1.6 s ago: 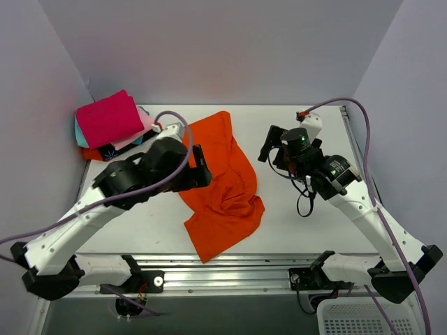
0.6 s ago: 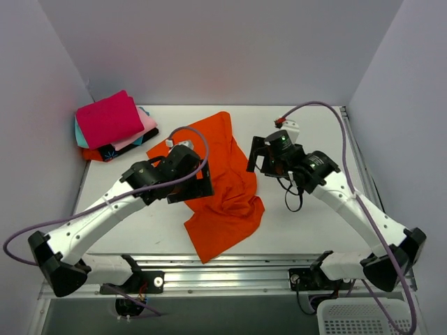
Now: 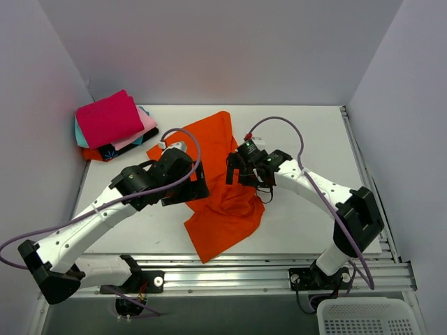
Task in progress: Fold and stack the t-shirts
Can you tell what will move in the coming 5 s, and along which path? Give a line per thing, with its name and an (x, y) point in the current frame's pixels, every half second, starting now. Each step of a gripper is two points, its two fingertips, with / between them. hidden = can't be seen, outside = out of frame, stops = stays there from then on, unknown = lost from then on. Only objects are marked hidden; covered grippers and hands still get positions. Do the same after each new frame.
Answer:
orange t-shirt: (214, 181) (214, 181) (214, 181) (214, 181) (214, 181) (214, 181) (214, 181) (214, 181) (214, 181) (218, 199) (220, 217)
robot's left gripper: (182, 198)/(209, 192) (166, 202)/(193, 195) (163, 200)/(189, 193) (160, 199)/(187, 191) (156, 200)/(183, 192) (154, 199)/(181, 191) (163, 165)/(189, 161) (196, 131)/(217, 127) (213, 139)/(231, 132) (190, 162)/(207, 154) (183, 189)/(204, 181)
robot's right gripper: (230, 183)/(253, 185) (223, 189)/(243, 190) (224, 189)/(241, 190) (225, 187)/(242, 188) (226, 192)/(242, 192) (230, 188)/(230, 188) (241, 177)/(241, 177) (267, 188)/(267, 188) (271, 189)/(271, 189) (277, 183)/(277, 183) (290, 181)/(290, 181)

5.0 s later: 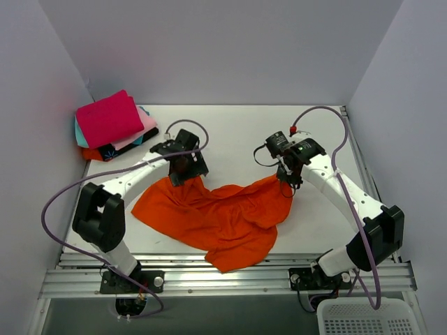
orange t-shirt: (220, 217) (220, 216) (220, 216) (220, 216) (220, 216) (220, 214) (225, 190) (236, 139) (235, 161) (234, 184) (233, 190)
robot's left gripper: (184, 182)/(204, 173) (182, 139)/(201, 130) (183, 161)/(201, 153) (176, 170)/(194, 162) (183, 164)/(195, 158) (193, 161)/(193, 161) (186, 120)/(186, 120) (137, 103)/(137, 103) (85, 156)/(85, 156) (137, 121)/(137, 121) (161, 138)/(161, 138)
robot's right gripper: (289, 181)/(289, 181) (287, 176)/(287, 176) (285, 177)/(285, 177) (287, 176)/(287, 176) (287, 176)/(287, 176) (289, 176)/(289, 176) (283, 120)/(283, 120) (317, 104)/(317, 104) (394, 105)/(394, 105) (317, 88)/(317, 88) (285, 115)/(285, 115)

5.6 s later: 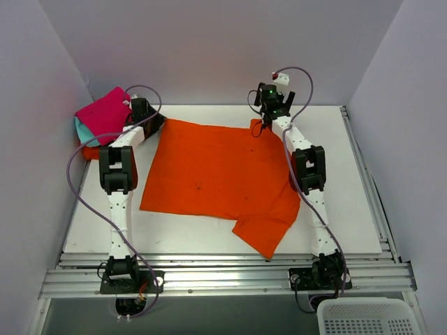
robot's left gripper: (163, 119)/(165, 117) (158, 118)/(165, 107) (141, 90)/(150, 79) (144, 184)/(155, 176) (153, 203)/(164, 196) (156, 203)/(167, 196) (157, 202)/(169, 196) (156, 202)/(168, 197) (142, 209)/(155, 201) (140, 213)/(149, 205) (137, 212)/(146, 204)
robot's right gripper: (264, 98)/(283, 104) (271, 103)/(291, 108) (313, 83)/(340, 98) (282, 180)/(308, 188) (278, 239)/(302, 245) (259, 252)/(282, 257) (259, 252)/(274, 256) (269, 254)/(269, 254) (271, 247)/(271, 247) (276, 246)/(276, 246) (278, 244)/(278, 244)

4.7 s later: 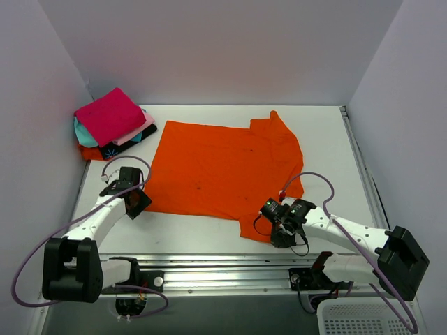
orange t-shirt: (228, 175) (228, 175) (228, 174) (228, 174) (225, 174) (227, 170) (228, 162) (226, 156) (224, 153) (220, 154) (220, 154)
robot's left gripper: (138, 212)/(146, 204) (136, 212)/(145, 203) (138, 208)/(144, 202) (142, 204)/(142, 204) (142, 205)/(142, 205) (144, 180)/(145, 180) (155, 164)/(156, 164) (157, 160)/(160, 157) (153, 163)/(158, 155) (139, 161)/(152, 143) (135, 160)/(149, 142)
robot's right gripper: (277, 246)/(277, 246) (279, 244)/(279, 244) (280, 242)/(280, 242) (281, 241)/(281, 241) (279, 226)/(279, 226) (276, 199)/(276, 199) (276, 169)/(276, 169) (274, 159)/(274, 159) (274, 157)/(290, 160) (272, 143)/(290, 148) (243, 159)/(246, 160)

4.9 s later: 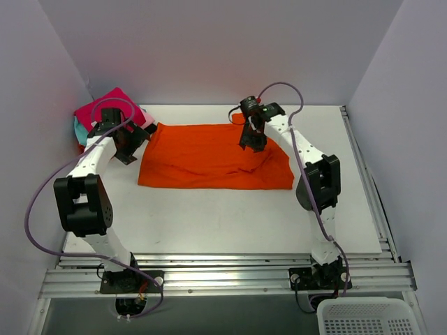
robot's left gripper: (135, 158)/(149, 140) (134, 169)/(149, 151) (134, 170)/(149, 153) (134, 170)/(149, 154) (132, 168)/(148, 152) (133, 169)/(148, 154) (132, 169)/(148, 154) (132, 169)/(148, 154) (131, 185)/(147, 168) (144, 204)/(158, 187) (146, 193)/(159, 177)
robot's right gripper: (247, 149)/(253, 151) (248, 168)/(254, 170) (249, 165)/(255, 167) (251, 167)/(257, 169) (251, 168)/(256, 169) (253, 168)/(253, 168) (251, 155)/(251, 155) (241, 145)/(259, 152) (279, 145)/(299, 155) (274, 181)/(293, 191) (271, 182)/(288, 190)

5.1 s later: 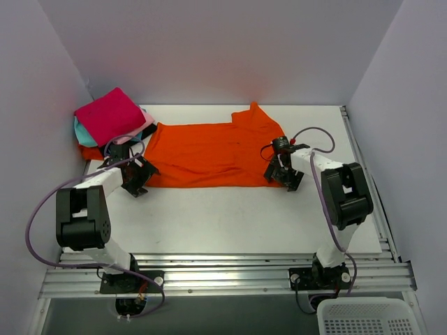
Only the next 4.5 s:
orange t-shirt: (220, 152) (221, 150) (221, 150) (226, 162) (228, 179) stops
robot's left gripper: (146, 190)/(159, 174) (143, 182)/(153, 171) (148, 177)/(148, 176) (148, 185)/(148, 185) (146, 202)/(146, 201) (134, 201)/(148, 184) (133, 159)/(145, 144) (142, 151)/(152, 138) (146, 148)/(155, 136) (144, 148)/(152, 136)
robot's right gripper: (271, 182)/(287, 190) (277, 176)/(280, 177) (278, 175)/(278, 175) (286, 189)/(287, 189) (290, 198)/(310, 207) (297, 197)/(319, 206) (276, 140)/(295, 147) (252, 127)/(268, 133) (253, 121)/(269, 128) (251, 116)/(264, 123)

